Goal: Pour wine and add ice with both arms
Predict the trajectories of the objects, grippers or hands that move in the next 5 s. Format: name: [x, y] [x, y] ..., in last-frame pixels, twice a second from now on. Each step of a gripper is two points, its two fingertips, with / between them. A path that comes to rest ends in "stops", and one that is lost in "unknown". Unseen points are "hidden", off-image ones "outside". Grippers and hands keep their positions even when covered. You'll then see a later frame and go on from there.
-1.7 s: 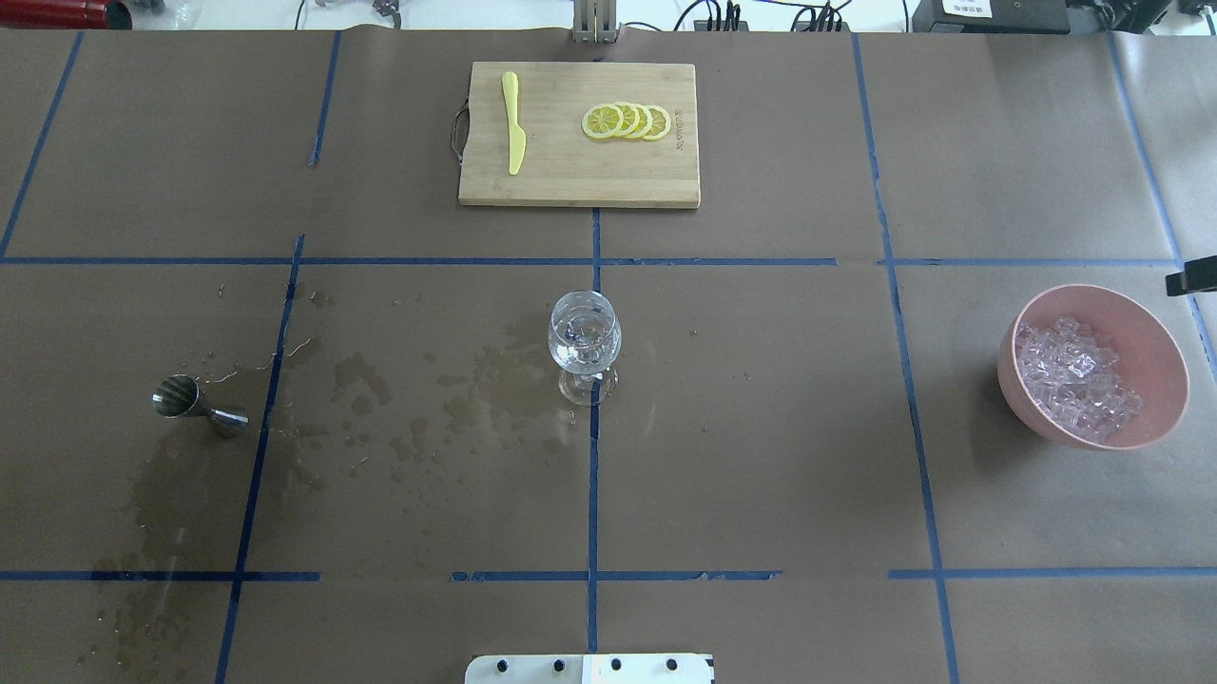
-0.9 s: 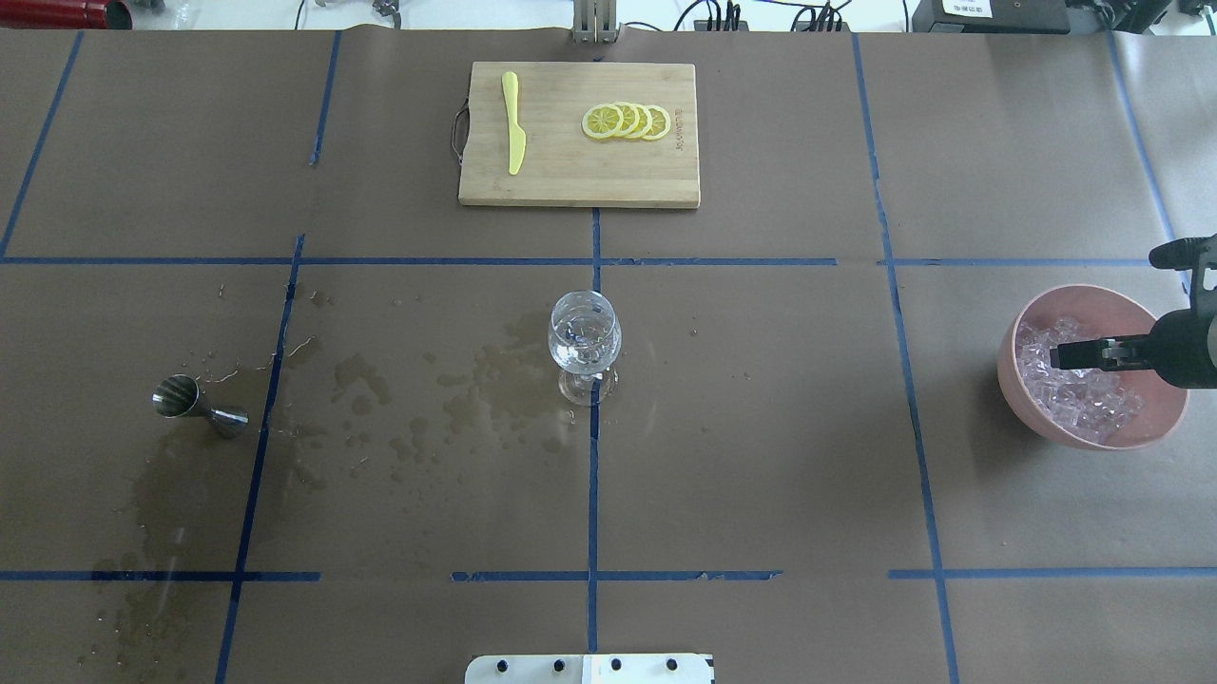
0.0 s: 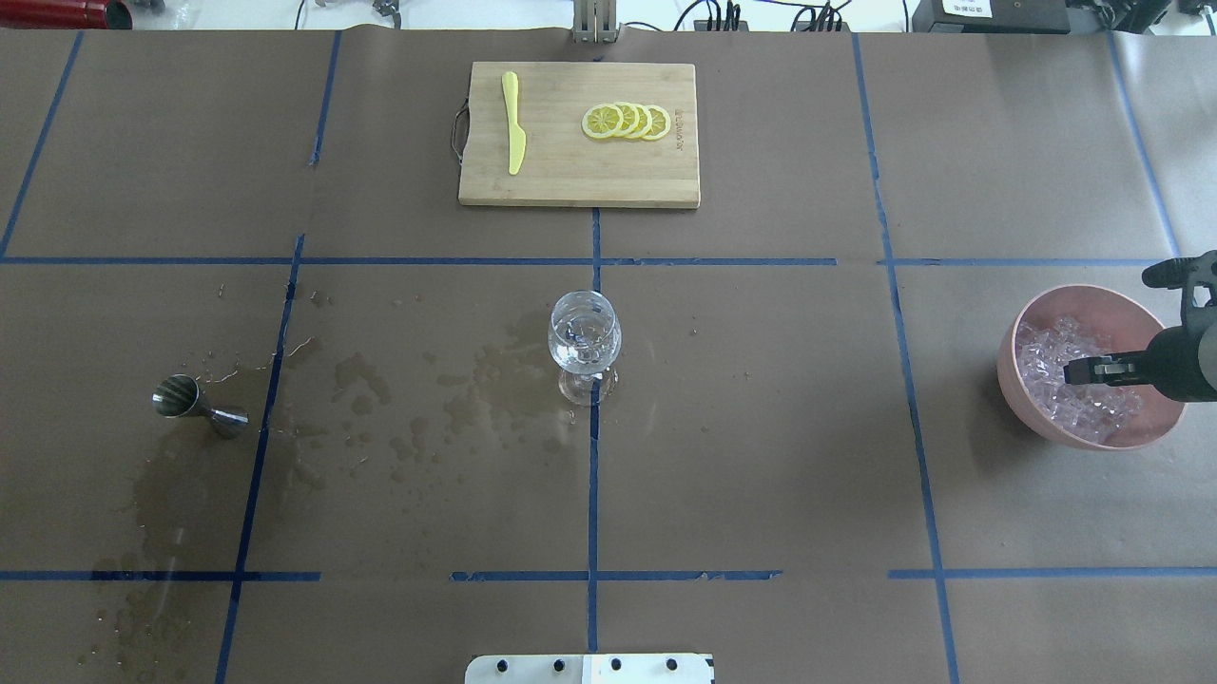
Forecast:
clear ice cube: [1067, 371] [1067, 371] [1067, 371] [1066, 369] [1065, 368] [1067, 366] [1066, 360] [1042, 325] [1008, 276] [870, 276] [728, 279]
robot's right gripper: [1078, 381]/[1121, 379] [1075, 383]/[1114, 381] [1075, 380]/[1109, 379] [1074, 376]/[1109, 375] [1074, 373]/[1109, 372] [1075, 371]/[1107, 370] [1077, 368]/[1097, 367] [1081, 335]/[1101, 334] [1014, 274]/[1034, 273] [880, 229]/[903, 230] [745, 256]/[770, 257]

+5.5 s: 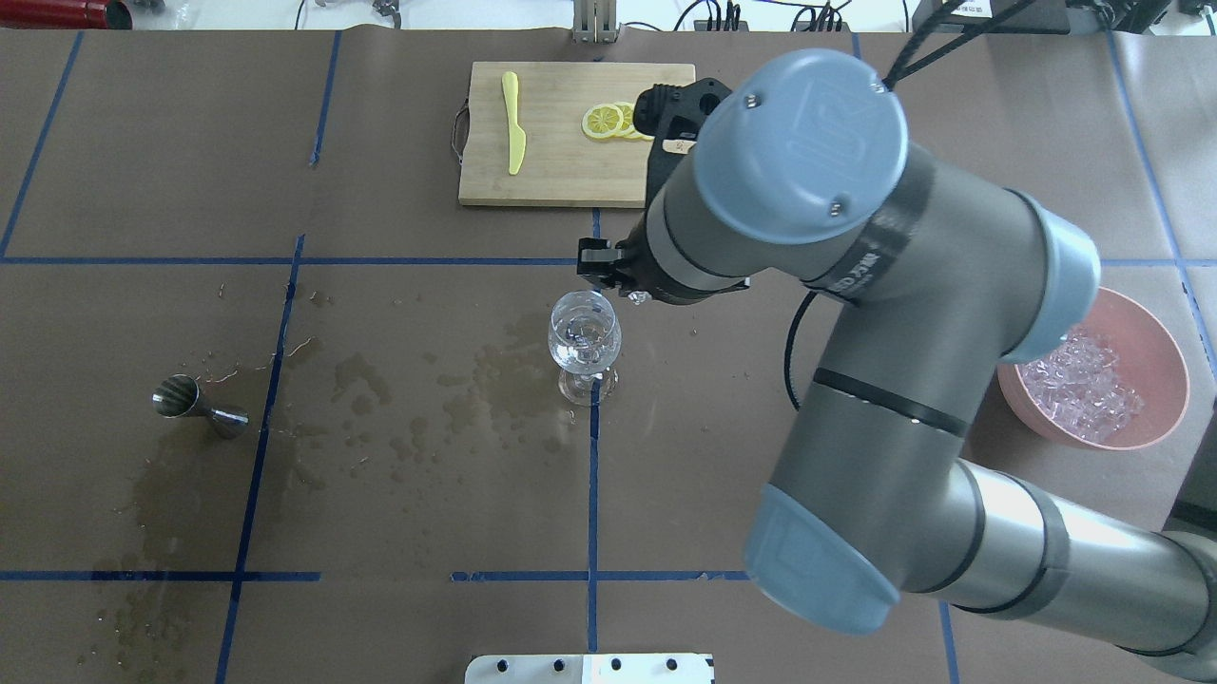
clear ice cube: [595, 281] hidden hidden hidden [584, 338] stops
robot's right gripper: [632, 283]/[659, 285] [556, 290]/[582, 293] [571, 305]/[596, 307] [570, 305]/[601, 308] [538, 297]/[628, 303] [625, 251]/[719, 253] [822, 201]/[911, 186] [1054, 220]/[1131, 189] outside outside outside

